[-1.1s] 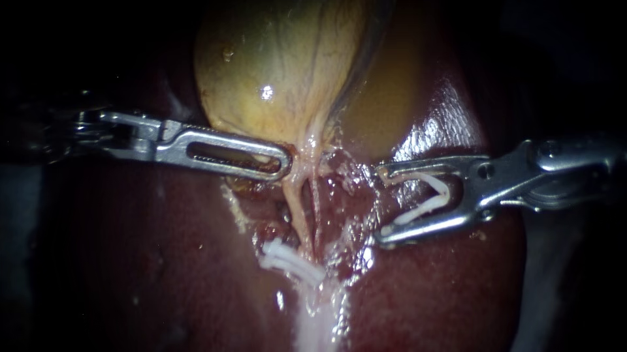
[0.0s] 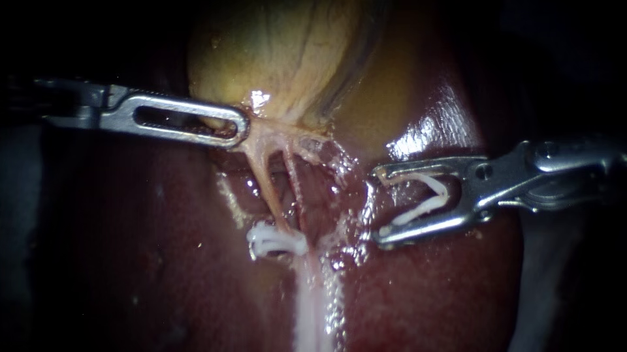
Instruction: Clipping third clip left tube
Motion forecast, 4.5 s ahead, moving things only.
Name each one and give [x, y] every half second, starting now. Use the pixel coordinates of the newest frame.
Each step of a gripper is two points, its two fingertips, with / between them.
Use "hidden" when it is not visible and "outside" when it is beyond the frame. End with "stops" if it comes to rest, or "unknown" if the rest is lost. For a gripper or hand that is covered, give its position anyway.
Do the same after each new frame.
white surgical clip: [418, 198] [400, 203] [340, 207] [316, 208] [292, 208] [267, 208] [260, 202] [253, 195] [248, 191] [247, 190]
right gripper: [375, 171]/[375, 241] [357, 176]/[357, 245] [303, 180]/[295, 246] [282, 182]/[272, 244] [261, 183]/[249, 241] [240, 185]/[226, 239] [229, 184]/[219, 227] [219, 183]/[211, 216] [211, 183]/[207, 206] [209, 185]/[207, 198]

